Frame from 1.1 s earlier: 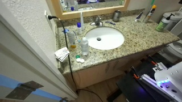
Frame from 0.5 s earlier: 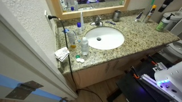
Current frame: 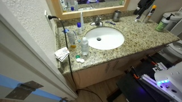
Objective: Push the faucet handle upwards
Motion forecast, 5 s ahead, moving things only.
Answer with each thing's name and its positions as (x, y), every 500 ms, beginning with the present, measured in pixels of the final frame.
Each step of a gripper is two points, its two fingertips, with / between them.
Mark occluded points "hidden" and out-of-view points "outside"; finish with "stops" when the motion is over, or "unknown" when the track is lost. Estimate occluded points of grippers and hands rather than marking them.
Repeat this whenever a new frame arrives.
gripper: (139, 14)/(135, 14) (125, 19)/(120, 22) (120, 16)/(113, 19) (114, 18)/(106, 21) (113, 19)/(105, 21) (107, 17)/(99, 17) (106, 17)/(98, 17) (103, 18)/(95, 18) (101, 18)/(97, 18) (100, 18)/(98, 18) (101, 15)/(99, 14)

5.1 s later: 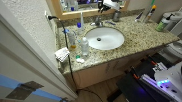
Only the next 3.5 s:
gripper: (101, 12)/(99, 12) (107, 8)/(103, 7) (108, 15)/(100, 16) (106, 18)/(98, 20) (102, 18)/(99, 18) (101, 18)/(99, 18) (101, 14)/(99, 13) (104, 2)/outside

